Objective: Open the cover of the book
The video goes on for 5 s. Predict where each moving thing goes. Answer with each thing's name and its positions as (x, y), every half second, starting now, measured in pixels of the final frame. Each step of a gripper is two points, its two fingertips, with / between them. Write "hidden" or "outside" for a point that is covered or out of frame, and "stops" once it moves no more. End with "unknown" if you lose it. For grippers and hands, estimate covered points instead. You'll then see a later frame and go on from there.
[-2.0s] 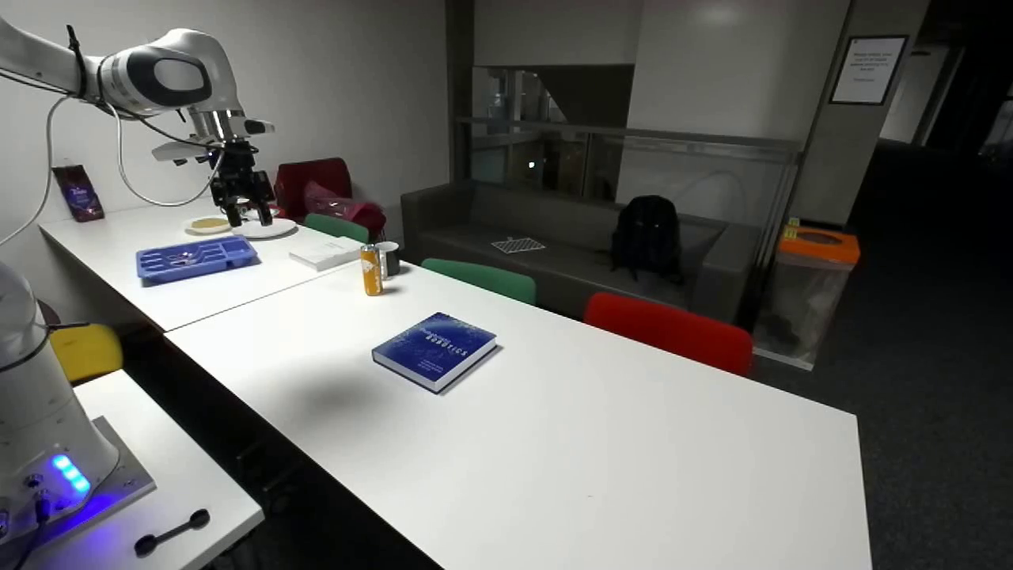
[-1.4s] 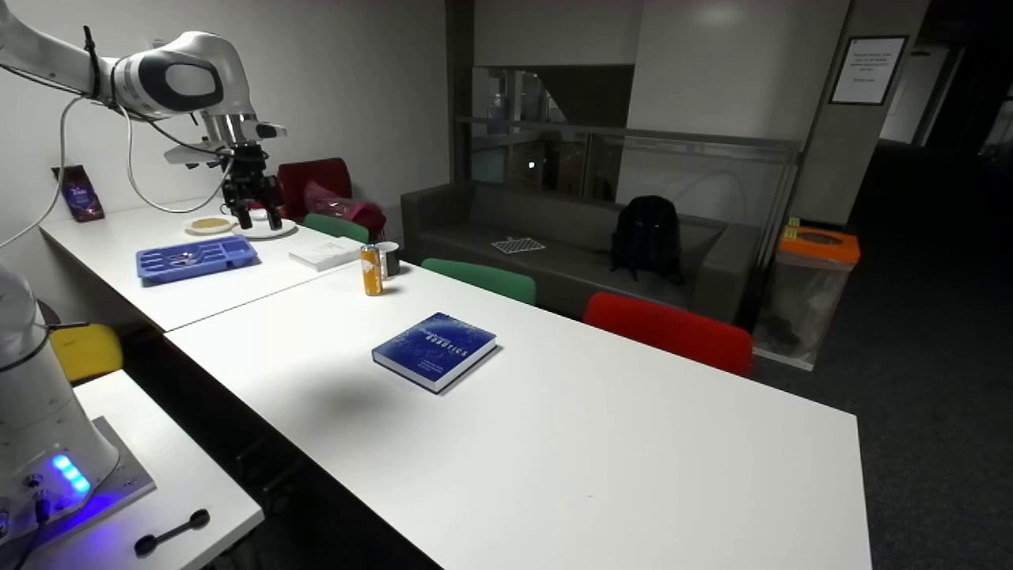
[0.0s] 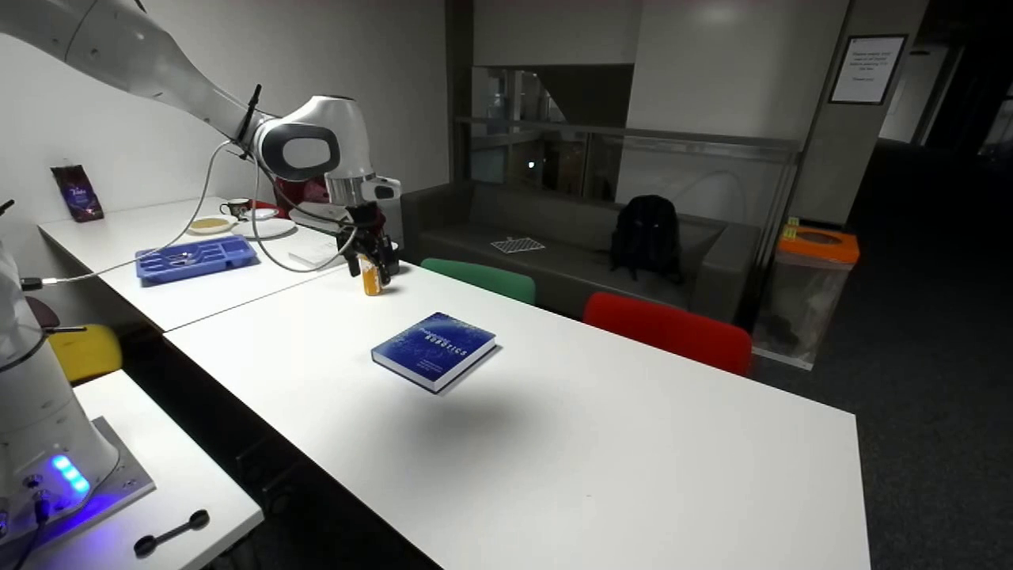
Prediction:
gripper: (385, 286)/(358, 277) (383, 286)/(355, 278) (395, 302)/(371, 291) (418, 316)/(391, 305) (439, 321)/(409, 310) (444, 335)/(418, 317) (446, 354)/(421, 333) stops

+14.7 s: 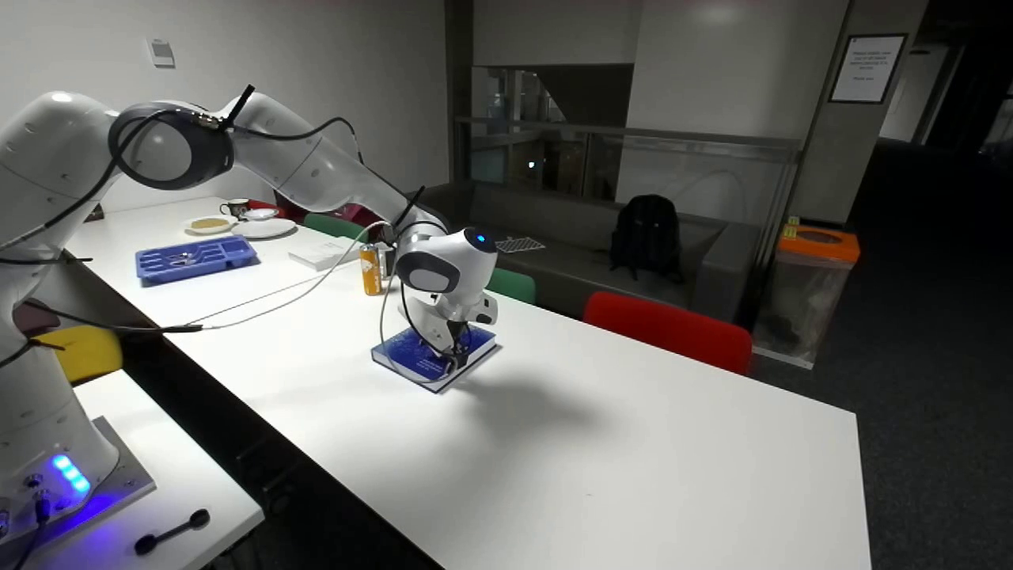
gripper: (446, 373)/(424, 348) (447, 373)/(423, 349) (450, 374)/(424, 350) (451, 375)/(425, 352) (457, 367)/(430, 344) (464, 355)/(438, 332) (455, 360)/(430, 335) (447, 371)/(424, 345) (446, 372)/(423, 346) (450, 370)/(425, 345) (454, 369)/(429, 346)

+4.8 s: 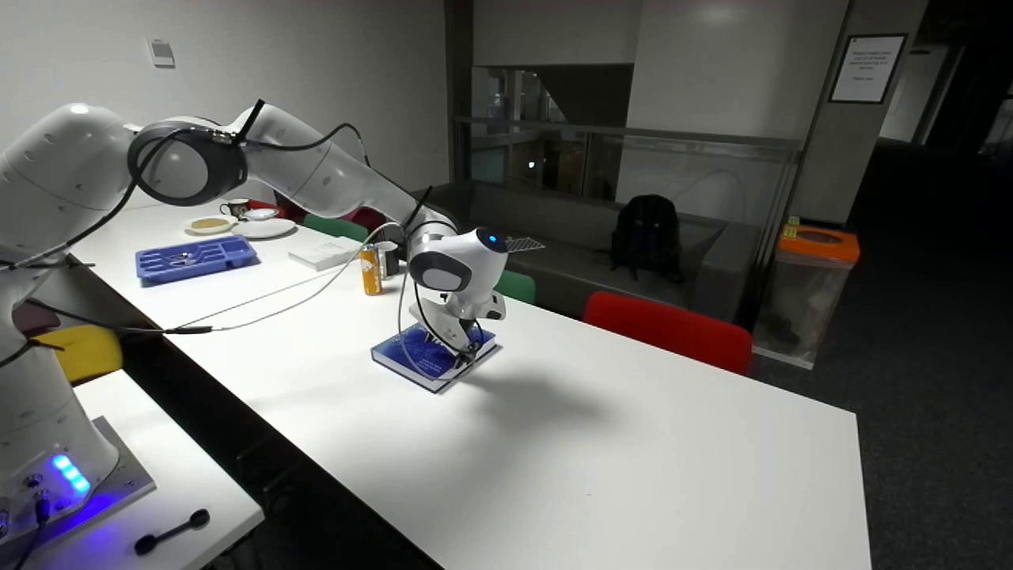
blue hardcover book: (434, 352) (434, 352) (432, 352) (431, 351) (431, 349) (431, 348) (431, 347) (430, 345) (428, 340) (425, 330) (419, 321)
gripper: (455, 369)/(429, 345) (453, 371)/(428, 347) (446, 371)/(424, 345) (435, 365)/(417, 335) (435, 354)/(419, 324) (441, 340)/(425, 310) (444, 331)/(426, 301) (441, 317)/(424, 288) (436, 301)/(419, 274) (429, 285)/(411, 260) (412, 274)/(393, 252)

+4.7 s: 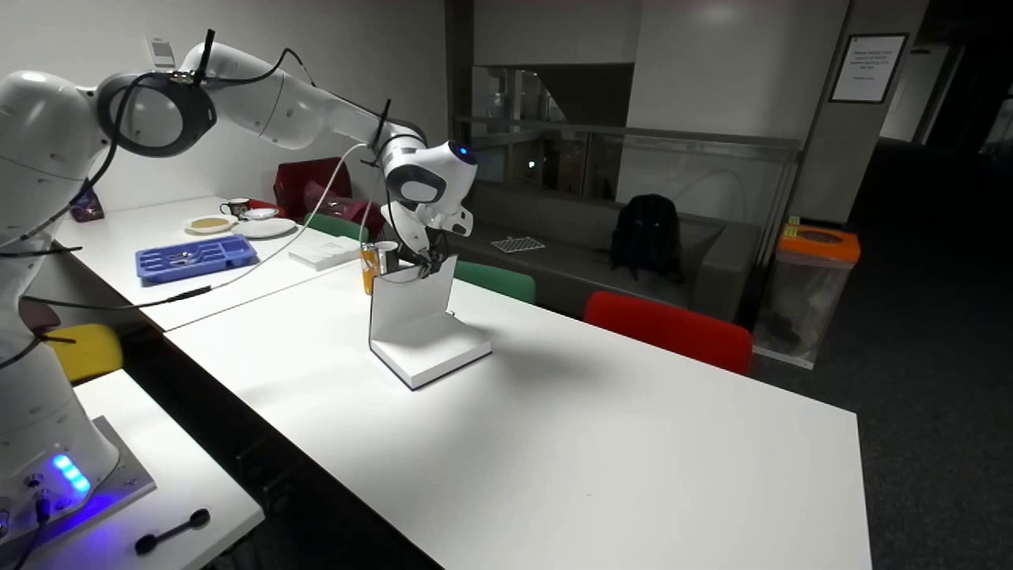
gripper: (421, 280)/(402, 256) (405, 271)/(385, 249) (387, 269)/(366, 248) (369, 269)/(349, 248) (385, 271)/(359, 256) (396, 266)/(366, 260) (391, 257)/(360, 251) stops

